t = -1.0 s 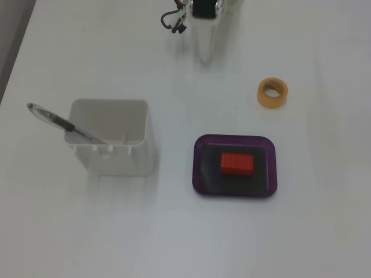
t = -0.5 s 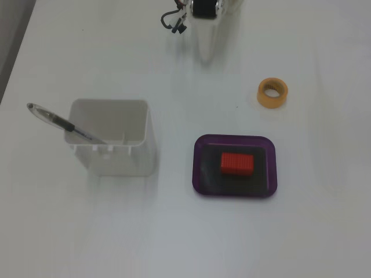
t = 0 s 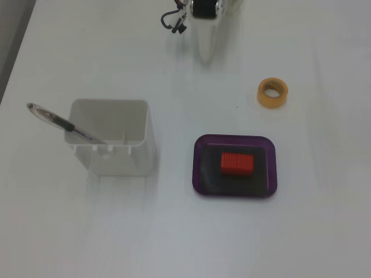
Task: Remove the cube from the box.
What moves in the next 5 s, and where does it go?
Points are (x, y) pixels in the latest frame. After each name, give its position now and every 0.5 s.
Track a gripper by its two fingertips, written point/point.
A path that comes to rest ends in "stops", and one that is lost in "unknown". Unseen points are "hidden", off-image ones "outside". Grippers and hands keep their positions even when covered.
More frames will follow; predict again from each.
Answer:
red block: (237, 164) (237, 164) (237, 164) (237, 164) (237, 163) (237, 160) (239, 110) (224, 73) (210, 82) (209, 92) (209, 94)
white robot gripper: (205, 61)/(206, 60) (203, 48)/(204, 48) (226, 67)/(225, 66) (236, 122)/(236, 113) (230, 174)/(231, 155) (233, 171)/(233, 156) (235, 126)/(235, 111) (219, 89)/(220, 75) (206, 95)/(207, 81) (206, 104)/(206, 88) (208, 90)/(209, 73)

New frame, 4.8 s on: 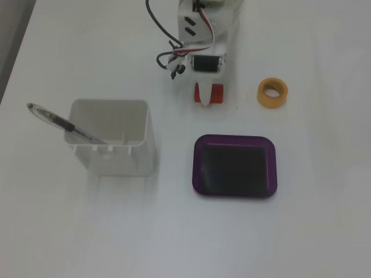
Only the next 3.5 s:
white robot gripper: (205, 105)/(206, 88) (213, 66)/(213, 52) (215, 52)/(215, 38) (215, 61)/(215, 49) (215, 64)/(215, 57) stops

